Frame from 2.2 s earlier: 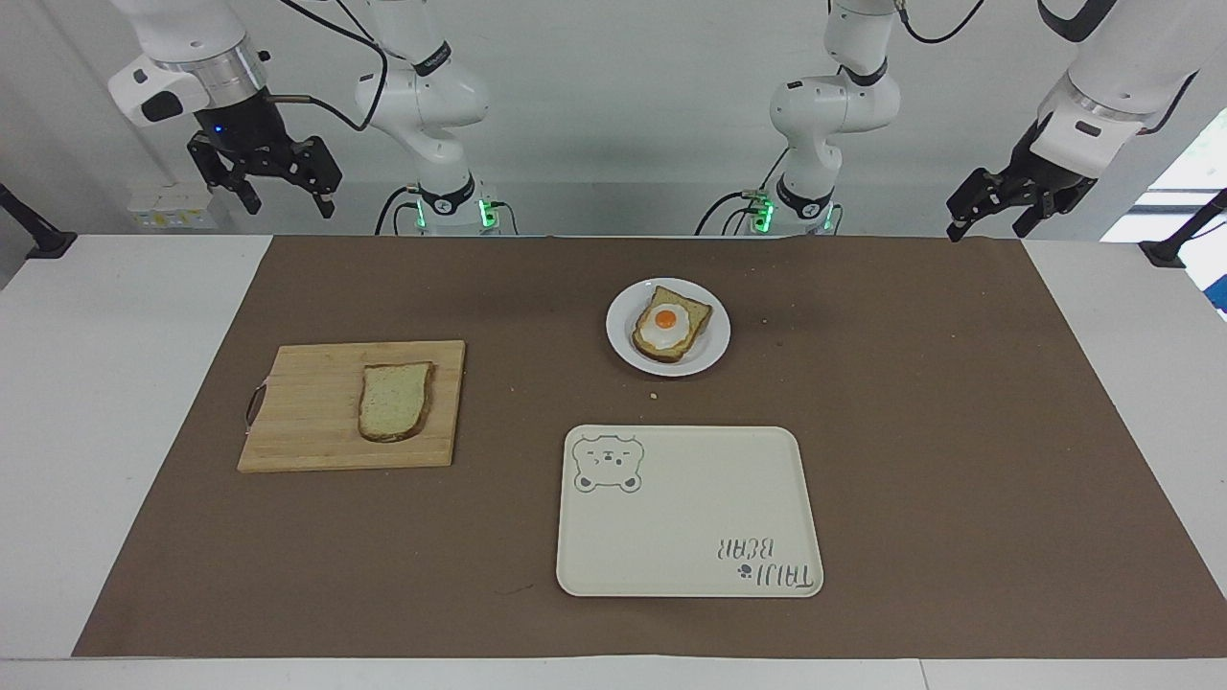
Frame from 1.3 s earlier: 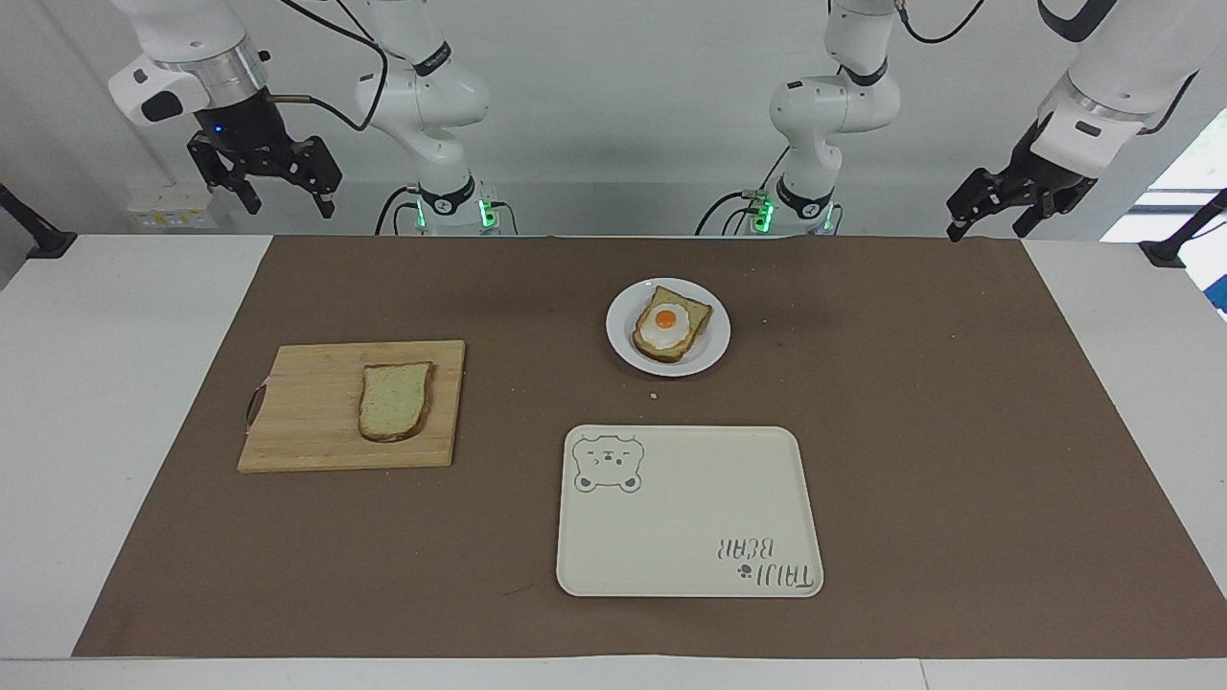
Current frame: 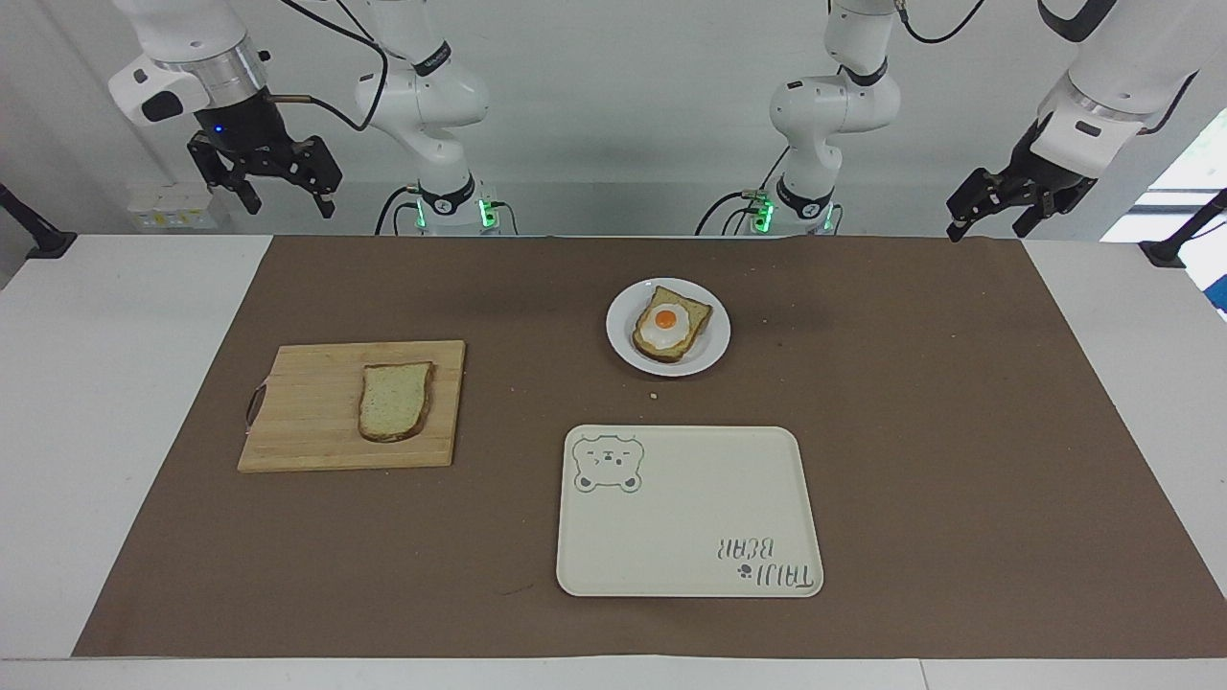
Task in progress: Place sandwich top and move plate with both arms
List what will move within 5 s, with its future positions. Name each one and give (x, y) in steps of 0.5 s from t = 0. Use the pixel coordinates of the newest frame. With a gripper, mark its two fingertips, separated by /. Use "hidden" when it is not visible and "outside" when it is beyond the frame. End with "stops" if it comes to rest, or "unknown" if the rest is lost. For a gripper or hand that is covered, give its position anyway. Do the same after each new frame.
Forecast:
robot's right gripper: (258, 209)/(327, 213) (258, 209)/(327, 213) (258, 209)/(327, 213) (258, 209)/(327, 213) (258, 210)/(327, 214) (267, 237)/(335, 240) (285, 287)/(350, 288) (309, 364)/(371, 360) (335, 406)/(391, 396) (341, 415)/(395, 406) (346, 426)/(397, 412)

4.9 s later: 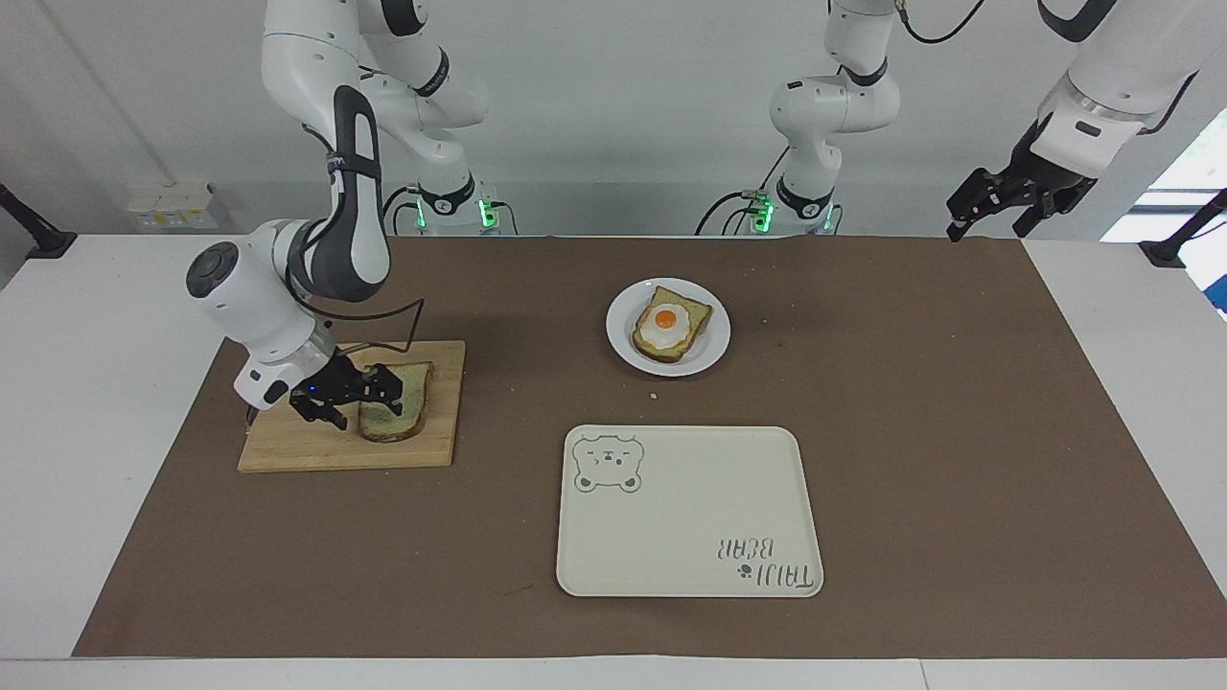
plain bread slice: (395, 401) (395, 401) (395, 401) (397, 402) (397, 402) (396, 398) (394, 375) (417, 349) (469, 330) (492, 322) (558, 301)
robot's right gripper: (347, 425)/(398, 412) (335, 425)/(386, 410) (353, 422)/(388, 411) (365, 420)/(380, 416) (369, 419)/(376, 417) (369, 414)/(376, 411) (365, 390)/(372, 388) (374, 355)/(381, 352) (435, 343)/(443, 340) (505, 326)/(513, 323) (560, 307)/(568, 303)

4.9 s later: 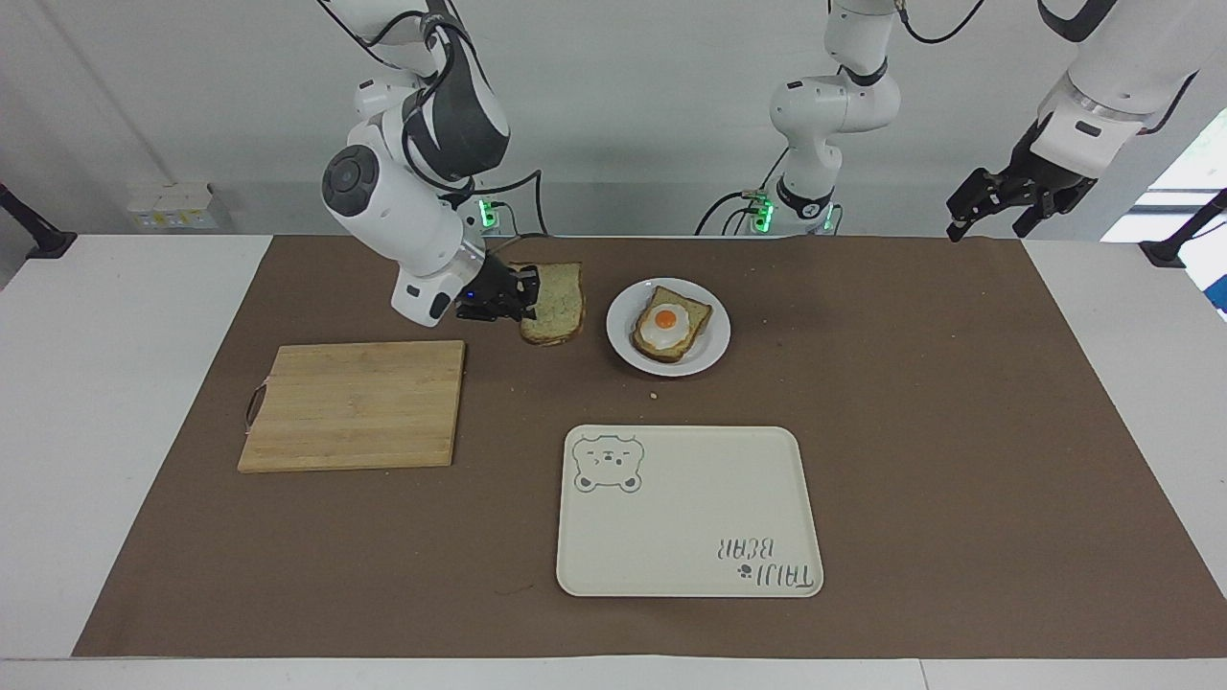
plain bread slice: (552, 303) (596, 290) (670, 308) (683, 320) stops
robot's left gripper: (956, 235)/(1018, 230) (956, 235)/(1018, 230) (956, 235)/(1018, 230) (956, 235)/(1018, 230) (956, 235)/(1018, 230) (956, 235)/(1018, 230) (956, 235)/(1018, 230) (956, 235)/(1018, 230) (956, 235)/(1018, 230) (956, 235)/(1018, 230) (920, 230)/(979, 231)
robot's right gripper: (555, 308)/(562, 304) (617, 305)/(625, 303) (659, 316)/(667, 314) (662, 335)/(669, 332) (656, 332)/(663, 329) (647, 339)/(671, 333) (590, 366)/(642, 355) (506, 345)/(564, 336) (411, 304)/(472, 300) (348, 281)/(410, 279) (299, 267)/(364, 268)

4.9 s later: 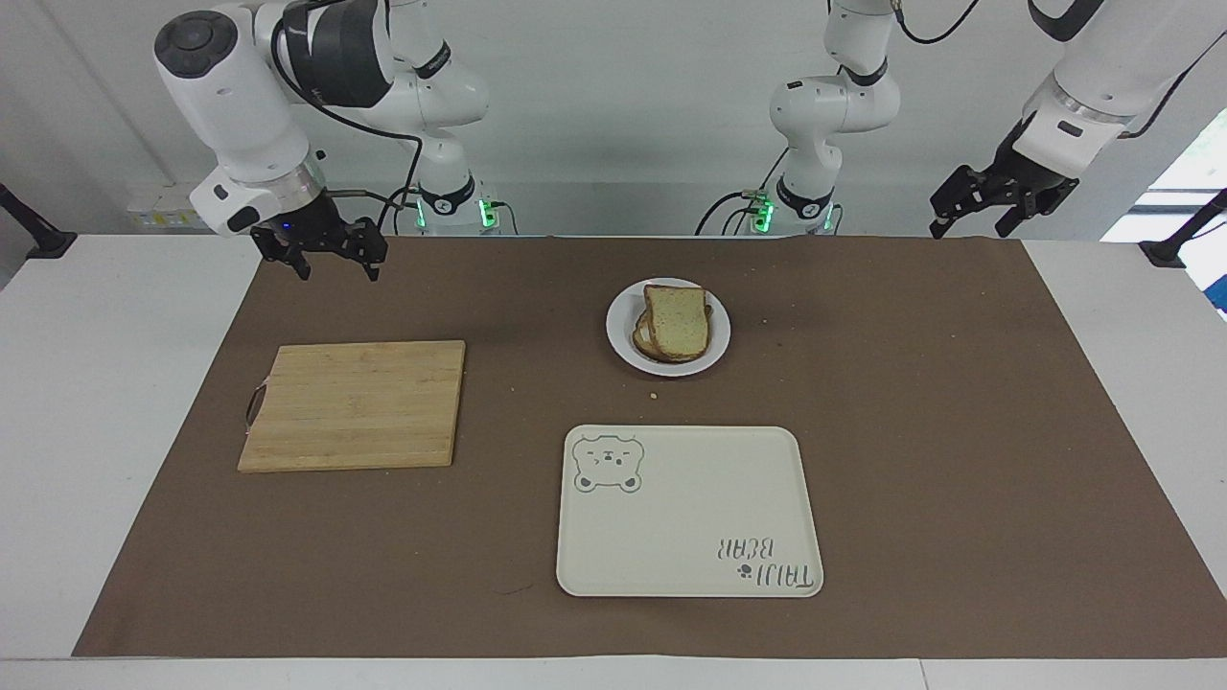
plain bread slice: (677, 322) (677, 322) (677, 322) (677, 322) (677, 322) (677, 322) (677, 322) (674, 325) (693, 350) (710, 408) (708, 460)
white round plate: (667, 326) (667, 326) (667, 326) (667, 326) (667, 326) (667, 326) (667, 326) (666, 329) (683, 354) (700, 412) (698, 465)
bread slice with fried egg: (671, 324) (671, 324) (671, 324) (671, 324) (671, 324) (671, 324) (671, 324) (670, 327) (686, 353) (703, 410) (702, 462)
robot's left gripper: (928, 231)/(988, 230) (870, 232)/(918, 246) (815, 273)/(856, 290) (757, 299)/(793, 315) (724, 307)/(753, 322) (719, 315)/(739, 325) (712, 326)/(720, 331) (713, 326)/(715, 327) (737, 346)/(739, 348) (753, 401)/(755, 403) (758, 464)/(760, 465)
robot's right gripper: (303, 271)/(368, 272) (261, 235)/(331, 238) (243, 202)/(317, 204) stops

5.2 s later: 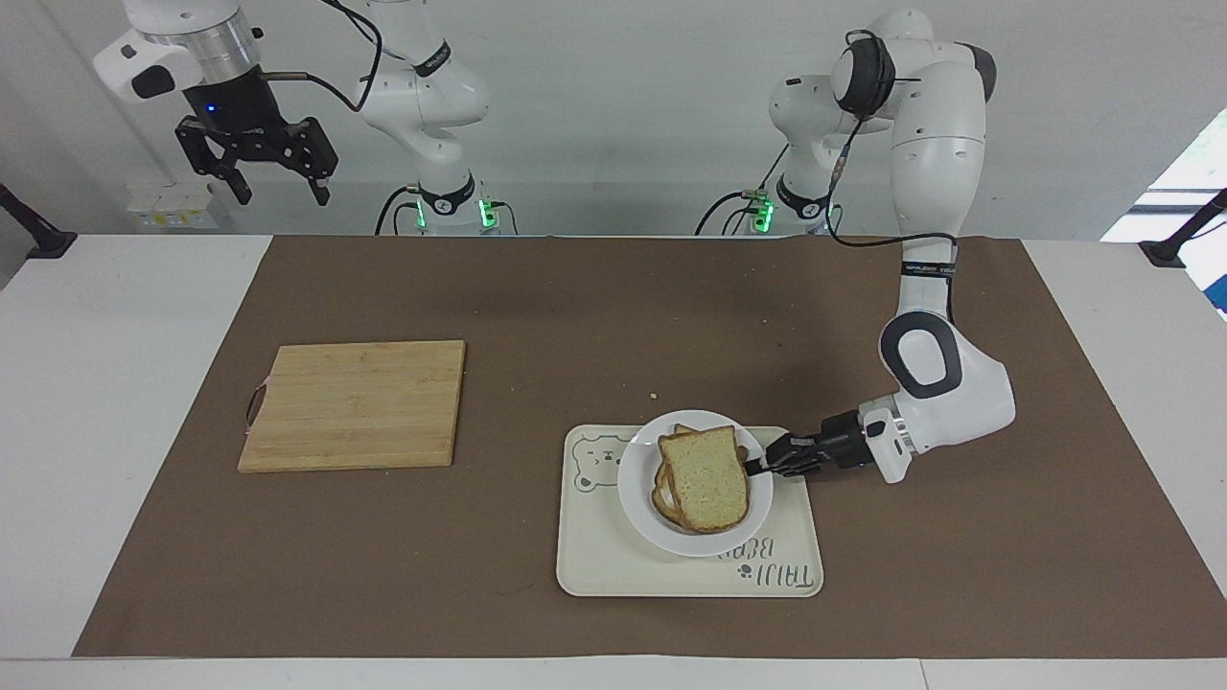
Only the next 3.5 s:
robot's left gripper: (752, 471)/(754, 472) (749, 485)/(751, 486) (761, 485)/(784, 494) (808, 443)/(850, 450) (903, 384)/(961, 383) (976, 296)/(1041, 289) (969, 252)/(1035, 244) (967, 252)/(1034, 246)

